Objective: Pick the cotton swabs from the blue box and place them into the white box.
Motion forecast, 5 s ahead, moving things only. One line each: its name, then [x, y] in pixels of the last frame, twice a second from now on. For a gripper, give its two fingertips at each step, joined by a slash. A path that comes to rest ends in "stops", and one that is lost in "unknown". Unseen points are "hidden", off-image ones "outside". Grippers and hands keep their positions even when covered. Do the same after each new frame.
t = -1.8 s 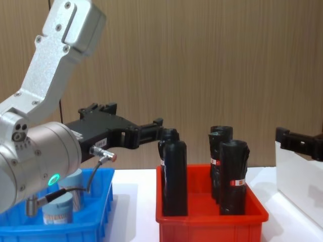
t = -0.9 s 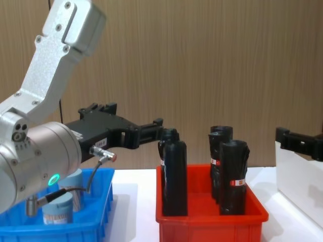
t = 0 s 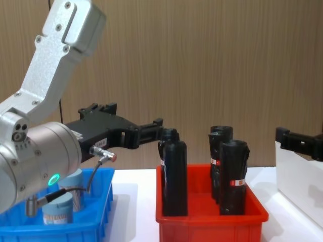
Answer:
clear jar with blue lid: [58, 213] [58, 213] [58, 213] [58, 213] [58, 213] [58, 213] [58, 213] [59, 213] [59, 213] [62, 206] [66, 194]
left gripper: [113, 109]/[159, 129] [113, 109]/[159, 129] [98, 118]/[145, 135] [84, 127]/[131, 140] [57, 142]/[106, 150] [42, 157]/[90, 161] [42, 169]/[87, 171] [46, 180]/[88, 182] [50, 191]/[89, 194] [57, 189]/[90, 191] [66, 177]/[91, 180]

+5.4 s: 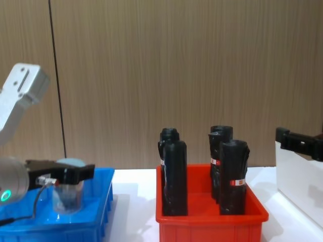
clear jar with blue lid: [69, 185] [102, 157] [148, 132] [178, 121] [202, 113] [204, 110] [205, 108] stops
left gripper: [74, 168]/[92, 171] [108, 139]/[125, 141] [156, 113]/[170, 113] [189, 100]/[202, 99] [215, 89]/[227, 89] [218, 88]/[230, 87] stops
right gripper: [279, 135]/[322, 127] [279, 135]/[322, 127] [279, 135]/[322, 127] [279, 135]/[322, 127] [279, 135]/[322, 127] [275, 136]/[319, 127] [270, 137]/[315, 127] [252, 139]/[292, 133] [235, 132]/[272, 128] [218, 126]/[252, 124] [206, 121]/[240, 120]

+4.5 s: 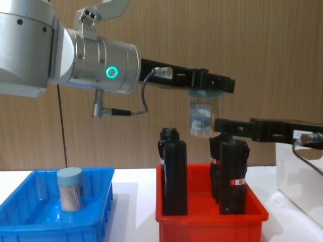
clear jar with blue lid: [205, 108] [205, 108] [205, 108] [205, 108] [206, 107] [206, 105] [207, 99] [209, 99] [221, 108] [249, 117] [286, 119]
left gripper: [220, 87]/[232, 86] [220, 87]/[232, 86] [220, 87]/[232, 86] [220, 87]/[232, 86] [220, 87]/[232, 86] [218, 86]/[233, 86] [208, 85]/[235, 86] [199, 85]/[237, 86] stops
right gripper: [218, 126]/[252, 124] [206, 121]/[240, 120] [196, 120]/[231, 117] [192, 121]/[226, 118] [190, 120]/[218, 119] [189, 117]/[205, 116] [188, 112]/[203, 112] [190, 112]/[205, 112] [203, 121]/[218, 120] [231, 129]/[247, 127] [269, 129]/[285, 128]

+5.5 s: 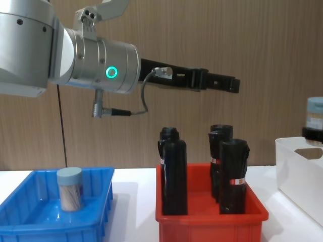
left gripper: [199, 85]/[237, 86] [199, 85]/[237, 86] [199, 85]/[237, 86] [199, 85]/[237, 86] [199, 85]/[237, 86] [198, 85]/[237, 87] [193, 88]/[231, 90] [167, 95]/[208, 104] [140, 103]/[184, 118] [119, 109]/[164, 129] [113, 109]/[159, 129]
right gripper: [304, 133]/[322, 131] [314, 140]/[322, 139] [322, 146]/[322, 144] outside outside outside outside outside outside [281, 134]/[322, 127] [279, 135]/[322, 127]

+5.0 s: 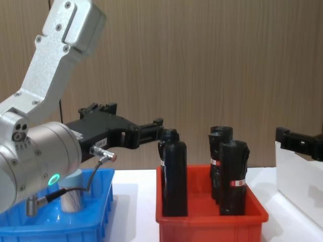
black garbage bag roll: [234, 181] [234, 181] [234, 181] [234, 181] [234, 181] [234, 181] [234, 181] [234, 181] [234, 181] [233, 179] [231, 174]
right gripper: [279, 135]/[322, 127] [279, 135]/[322, 127] [270, 140]/[313, 132] [258, 145]/[296, 138] [244, 146]/[278, 141] [230, 148]/[262, 142] [220, 151]/[251, 145] [215, 153]/[243, 147] [212, 154]/[236, 149] [211, 152]/[228, 148] [211, 145]/[226, 142]

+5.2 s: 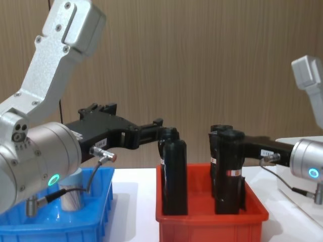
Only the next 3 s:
black garbage bag roll: [230, 172] [239, 140] [276, 100] hidden hidden hidden hidden
right gripper: [211, 143]/[226, 139] [225, 105]/[240, 103] [261, 65]/[278, 62] outside outside outside outside

